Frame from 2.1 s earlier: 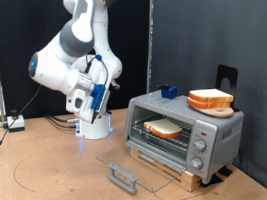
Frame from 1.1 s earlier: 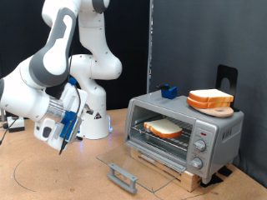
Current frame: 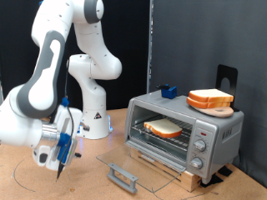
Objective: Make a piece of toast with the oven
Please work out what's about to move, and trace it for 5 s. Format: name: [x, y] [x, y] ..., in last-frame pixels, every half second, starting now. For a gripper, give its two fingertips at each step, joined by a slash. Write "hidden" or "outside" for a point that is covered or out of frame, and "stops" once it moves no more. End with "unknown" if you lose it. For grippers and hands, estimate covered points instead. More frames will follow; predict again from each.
glass oven door with handle: [138, 167] [138, 167] [138, 167] [138, 167] [139, 165] [141, 162] [145, 147] [153, 139] [159, 132] stops
gripper: [80, 154]/[88, 132] [79, 171]/[87, 149] [86, 171]/[93, 150] [88, 170]/[95, 149] [95, 164]/[101, 143] [108, 150]/[111, 129] [114, 131]/[113, 110] [124, 121]/[124, 100] [135, 113]/[135, 92] [130, 115]/[133, 94] [112, 124]/[118, 103]

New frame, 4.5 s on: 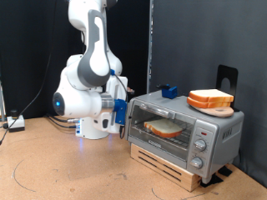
gripper: [130, 115]/[133, 94] [112, 124]/[118, 103] [119, 123]/[123, 101] [132, 131]/[134, 106] [140, 133]/[140, 108] [154, 150]/[156, 124] [159, 156]/[160, 130] [170, 172]/[172, 146] [182, 179]/[183, 154] [195, 175]/[195, 151] [196, 170]/[196, 156]

